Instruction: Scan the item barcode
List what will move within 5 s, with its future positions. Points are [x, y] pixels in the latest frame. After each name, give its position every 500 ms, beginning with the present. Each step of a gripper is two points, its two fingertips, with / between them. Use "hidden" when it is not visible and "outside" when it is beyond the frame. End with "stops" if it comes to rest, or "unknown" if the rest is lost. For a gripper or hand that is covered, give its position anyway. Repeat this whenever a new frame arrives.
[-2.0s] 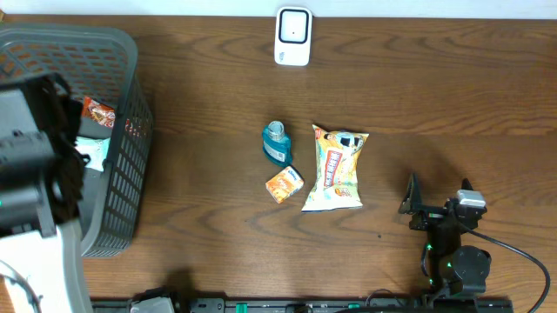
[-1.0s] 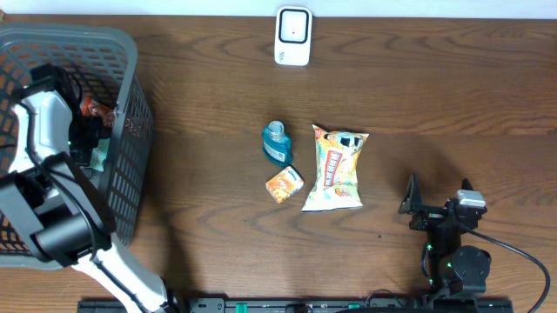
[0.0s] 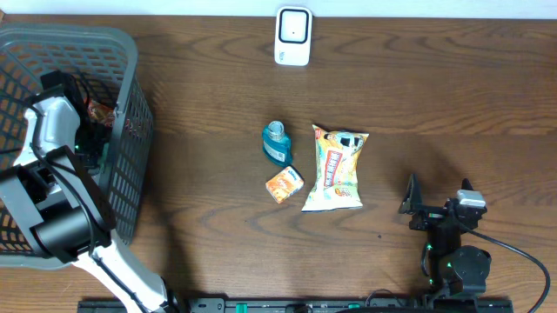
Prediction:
mint green packet: [87, 153] hidden [73, 151] [16, 106] [70, 54] [287, 32] [334, 93] [374, 145] [379, 159] stops
robot's left gripper: [89, 176]/[95, 153] [91, 174]/[92, 171] [65, 165]/[66, 161] [15, 107]/[14, 103] [97, 64]/[97, 60] [301, 43]/[304, 41] [370, 124]/[374, 124] [366, 151]/[370, 151] [365, 158]/[375, 158] [352, 158]/[368, 159] [341, 130]/[371, 140]

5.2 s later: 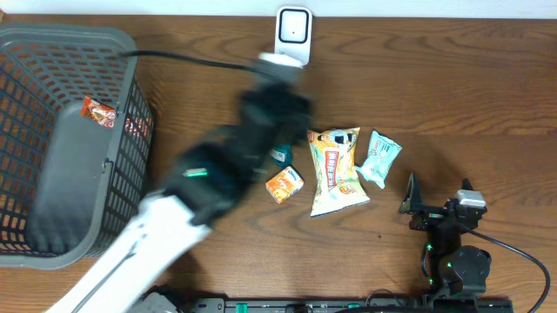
red candy bar: [114, 117] [114, 117] [114, 117] [114, 117] [114, 117] [98, 142] [84, 136] [85, 144] [91, 162] stops
robot's left gripper: [286, 99]/[323, 106] [44, 115]/[83, 85] [59, 138]/[84, 103] [89, 131]/[111, 95] [101, 140]/[124, 109] [81, 171]/[108, 141] [68, 164]/[96, 135] [76, 155]/[98, 138] [89, 171]/[100, 163] [71, 170]/[102, 142] [82, 169]/[102, 151]

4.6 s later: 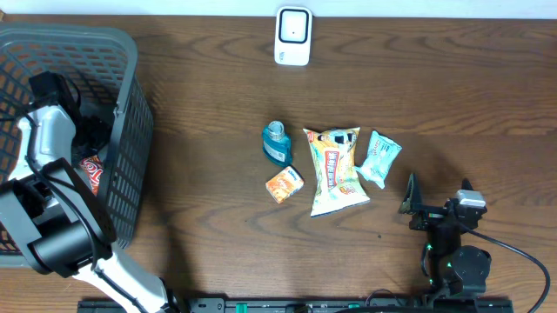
red candy bar: [89, 167] [91, 164] [90, 165] [35, 110] [173, 83] [299, 106] [300, 135] [247, 161] [244, 172] [249, 175] [250, 178]
robot's left gripper: [71, 170]/[103, 142] [91, 163]/[97, 157] [85, 165]/[87, 164] [36, 114]/[37, 113] [194, 84]/[195, 84] [306, 107]/[308, 107] [287, 148]/[289, 148] [241, 163]/[242, 162] [238, 171]/[240, 170] [228, 185]/[258, 172] [195, 140]/[243, 131]

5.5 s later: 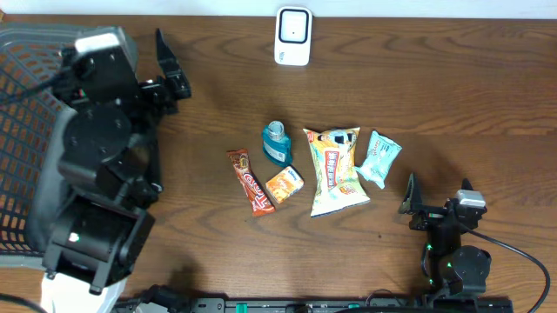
robot's left gripper: [85, 48]/[156, 35] [45, 60]/[129, 49] outside/[79, 100] outside outside outside outside outside/[69, 235] [74, 200]/[140, 207] [87, 197]/[151, 205] [96, 197]/[157, 203]
robot's right gripper: [414, 174]/[461, 179] [414, 174]/[461, 179] [402, 175]/[443, 177] [359, 206]/[379, 192] [351, 221]/[361, 208] [347, 230]/[358, 211] [356, 208]/[382, 200] [319, 162]/[359, 152] [266, 139]/[305, 118] [258, 140]/[291, 121] [267, 130]/[276, 124]

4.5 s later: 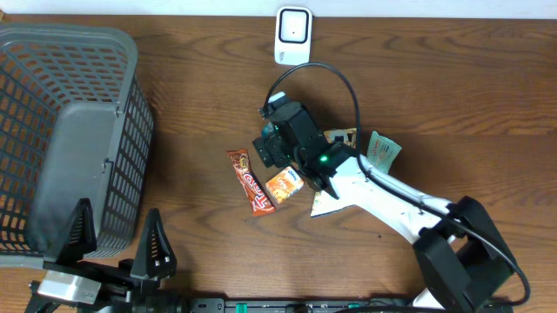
teal mouthwash bottle: [277, 144] [277, 144] [278, 146] [283, 169] [294, 166] [308, 145] [320, 128] hidden [322, 28] [315, 10] [309, 23]
robot's left gripper: [87, 197]/[151, 205] [96, 197]/[157, 203] [116, 182]/[172, 185] [144, 172]/[191, 175] [170, 178]/[212, 185] [172, 182]/[213, 188] stops
robot's right gripper: [258, 140]/[291, 121] [267, 130]/[276, 124] [271, 137]/[281, 130] [281, 166]/[289, 159] [281, 170]/[289, 164] [280, 173]/[288, 168] [313, 111]/[325, 107] [316, 78]/[327, 73] [304, 13]/[314, 8] [293, 2]/outside [296, 20]/[302, 13]

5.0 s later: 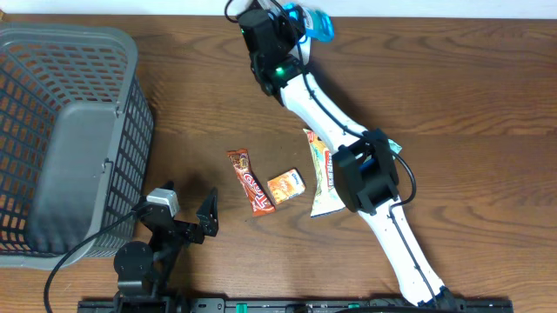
teal mouthwash bottle: [309, 23] [416, 51] hidden [554, 148] stops
yellow snack bag: [336, 170] [336, 170] [336, 170] [336, 170] [336, 170] [336, 170] [336, 170] [336, 170] [331, 169] [304, 162] [301, 149]
robot's right gripper: [296, 20]/[302, 13] [413, 39]/[422, 32] [518, 91]/[530, 88] [547, 127]/outside [521, 84]/outside [427, 13]/[476, 19] [305, 124]/[350, 117] [309, 166]/[340, 161] [328, 167]/[328, 167] [292, 164]/[292, 164] [294, 147]/[294, 147]

